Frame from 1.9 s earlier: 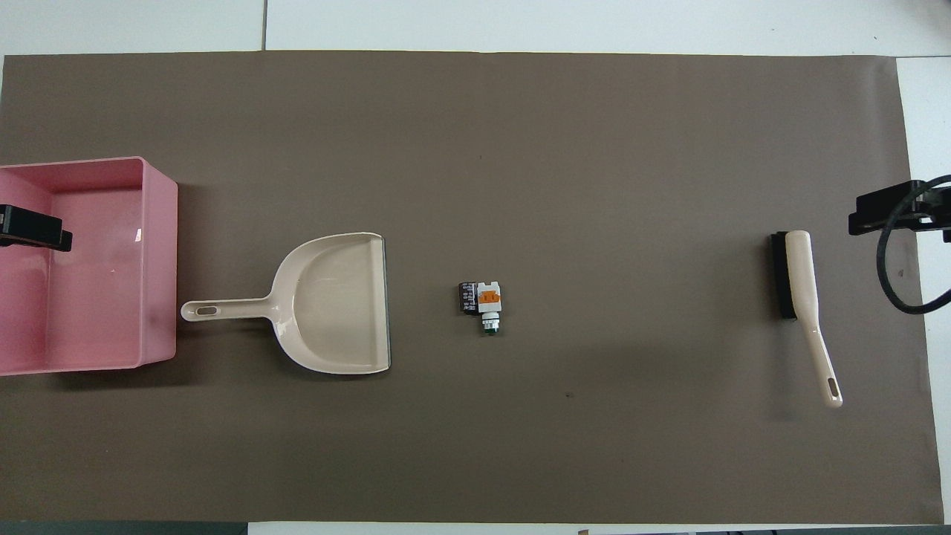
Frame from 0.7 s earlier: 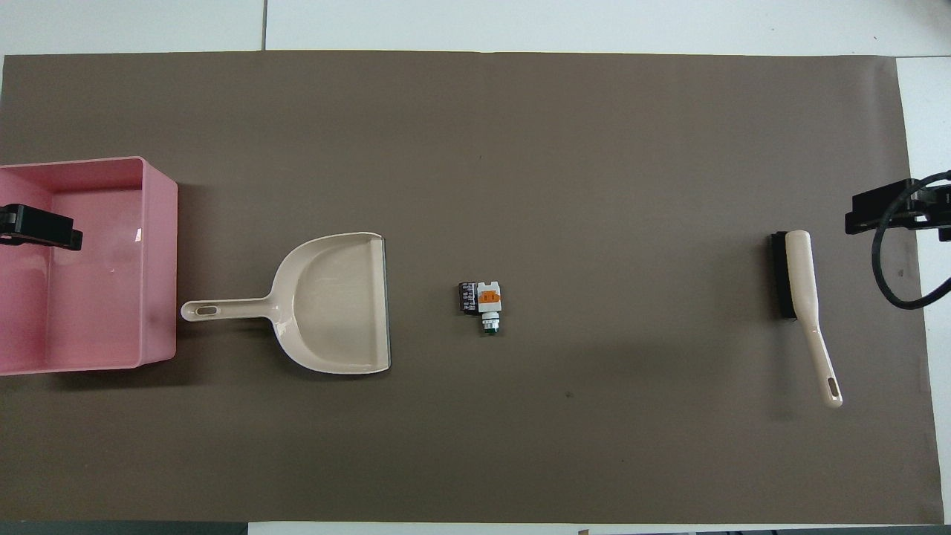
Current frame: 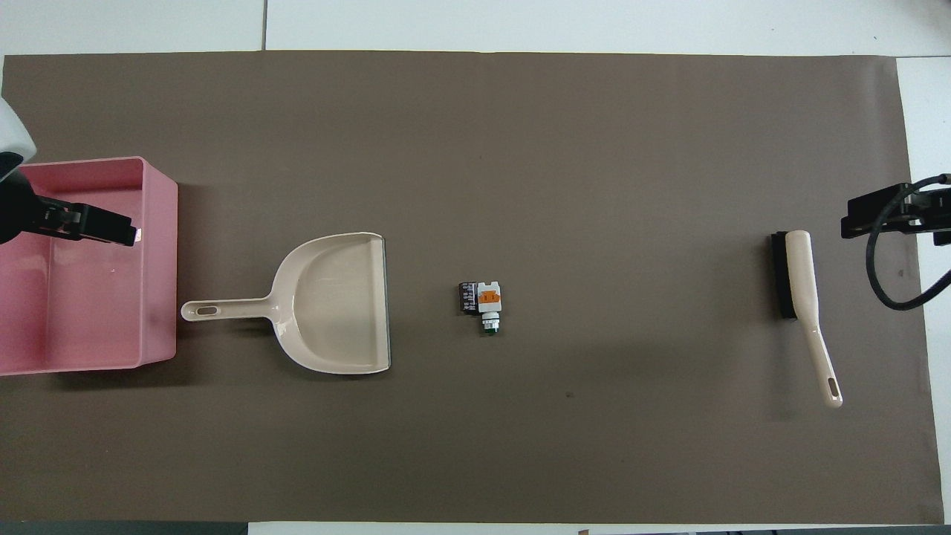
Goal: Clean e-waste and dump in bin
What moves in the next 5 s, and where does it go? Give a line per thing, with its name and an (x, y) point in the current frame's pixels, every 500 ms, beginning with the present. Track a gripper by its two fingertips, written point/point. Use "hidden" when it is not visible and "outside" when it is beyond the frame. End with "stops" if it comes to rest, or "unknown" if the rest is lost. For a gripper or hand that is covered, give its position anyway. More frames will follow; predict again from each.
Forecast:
beige dustpan: (312, 303) (312, 303) (312, 303) (312, 303) (312, 303) (312, 303) (312, 303) (312, 303) (316, 301) (342, 299) (358, 309)
beige hand brush with black bristles: (804, 306) (804, 306) (804, 306) (804, 306) (804, 306) (805, 306) (795, 301) (724, 295) (619, 325) (569, 330) (524, 330)
robot's left gripper: (120, 233)/(42, 224) (236, 232)/(174, 196) (355, 267)/(315, 218) (355, 277)/(336, 221) (277, 288)/(266, 233) (249, 310)/(238, 258) (249, 316)/(240, 265) (248, 324)/(241, 275) (246, 311)/(244, 292) (273, 305)/(273, 285) (294, 311)/(296, 292)
robot's right gripper: (939, 232)/(850, 226) (902, 277)/(831, 280) (859, 329)/(800, 328) (846, 351)/(792, 351) (845, 354)/(798, 356) (833, 354)/(802, 355) (826, 353)/(811, 353) (745, 341)/(729, 342) (628, 384)/(612, 384) (579, 383)/(562, 383) (542, 377)/(526, 379)

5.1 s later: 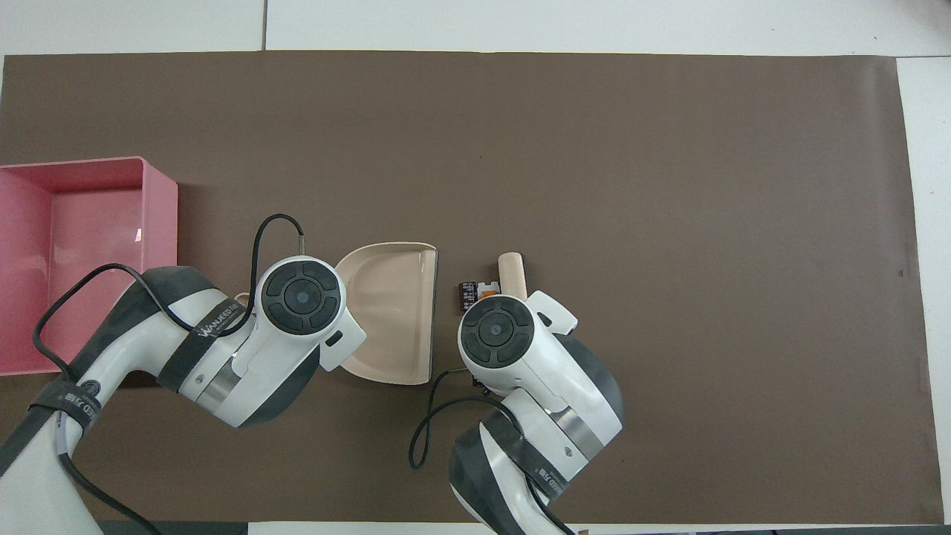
beige dustpan: (361, 311) (363, 312) (369, 313) (378, 310) (370, 289) (336, 254) (277, 218) (168, 200) (80, 222) (25, 235) hidden
beige hand brush with black bristles: (516, 330) (442, 352) (401, 367) (430, 347) (532, 308) (684, 263) (784, 266) (807, 288) (807, 297) stops
small black electronic component: (468, 297) (402, 294) (359, 288) (371, 287) (365, 268) (331, 232) (274, 202) (171, 186) (80, 208) (21, 217) (84, 226)
grey push-button switch with orange and green tabs: (489, 306) (423, 319) (369, 330) (377, 328) (377, 304) (342, 269) (287, 239) (181, 223) (87, 243) (24, 252) (68, 279)
robot's left gripper: (295, 313)/(296, 293) (295, 312)/(297, 293) (296, 312)/(297, 293) (318, 315)/(320, 295) (309, 291)/(310, 272) (271, 255)/(274, 235) (209, 233)/(210, 210) (100, 226)/(98, 203) outside outside outside
robot's right gripper: (532, 378)/(517, 379) (461, 405)/(446, 407) (411, 425)/(395, 427) (425, 415)/(408, 416) (542, 367)/(524, 367) (703, 314)/(685, 316) (806, 320)/(789, 321) (829, 339)/(814, 339) (828, 347)/(813, 348) (846, 345)/(806, 349) (906, 264)/(840, 273)

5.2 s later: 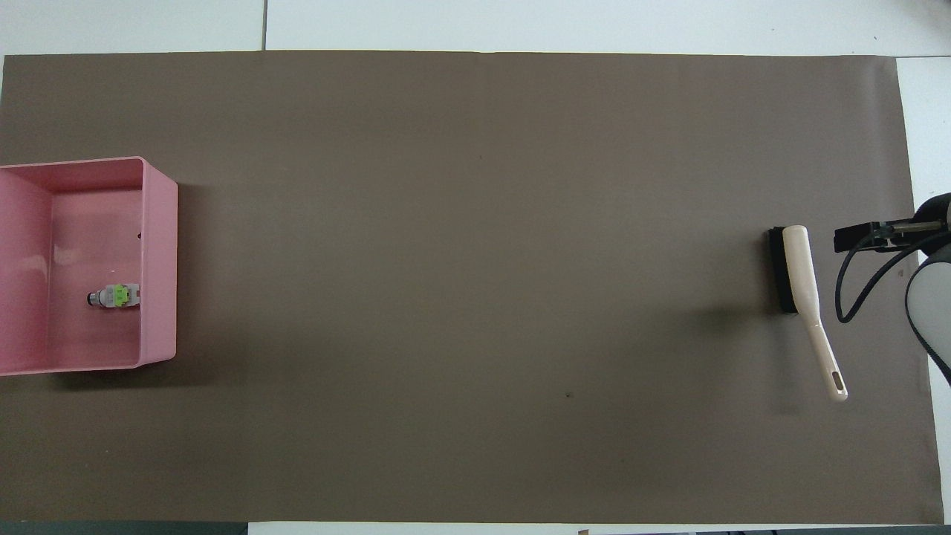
beige dustpan: hidden hidden (46, 213) (181, 224) (320, 257) (343, 266) stops
small black electronic component: (144, 230) (135, 220) (131, 213) hidden hidden hidden hidden (134, 217) stops
robot's left gripper: outside outside outside (113, 221)/(115, 197) (265, 263)/(266, 241) (285, 269)/(286, 249) (244, 256)/(242, 215) (144, 263)/(132, 200) (109, 288)/(67, 241) (69, 273)/(0, 258) (25, 257)/outside
robot's right gripper: (916, 238)/(843, 241) outside/(880, 224) outside/(901, 232) outside/(882, 238) outside/(859, 237) outside/(861, 231) stops

